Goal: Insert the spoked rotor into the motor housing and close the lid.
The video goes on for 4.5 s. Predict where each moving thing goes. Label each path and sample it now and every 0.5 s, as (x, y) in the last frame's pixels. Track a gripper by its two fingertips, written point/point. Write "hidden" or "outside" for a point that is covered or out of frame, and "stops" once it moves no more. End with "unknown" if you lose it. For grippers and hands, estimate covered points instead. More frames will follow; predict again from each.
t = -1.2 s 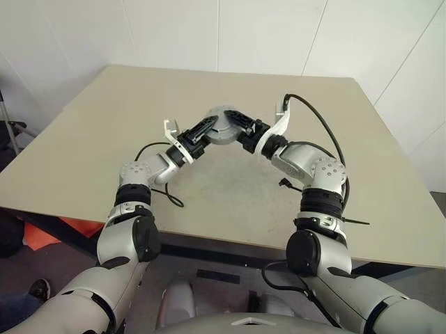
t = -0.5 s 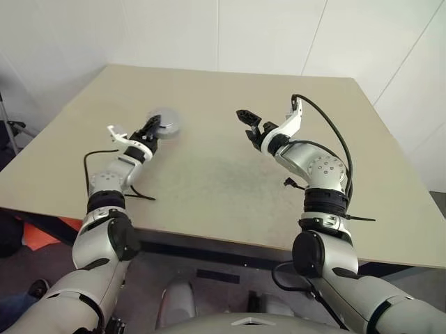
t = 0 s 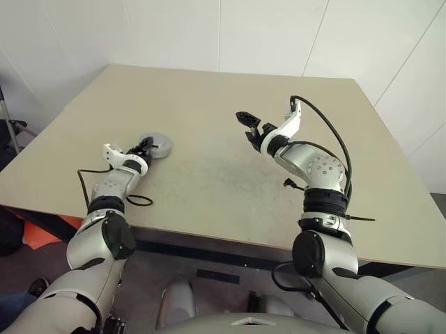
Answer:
left gripper: (152, 137)/(149, 150) (139, 122)/(136, 142) (160, 131)/(152, 140) (197, 150)/(185, 146) (226, 166)/(211, 151) (222, 162)/(208, 146) (221, 160)/(206, 144) stops
right gripper: (236, 113)/(245, 132) (234, 123)/(244, 141) (244, 136)/(257, 145) (257, 150)/(273, 147) (267, 161)/(286, 148) (265, 156)/(285, 142) stops

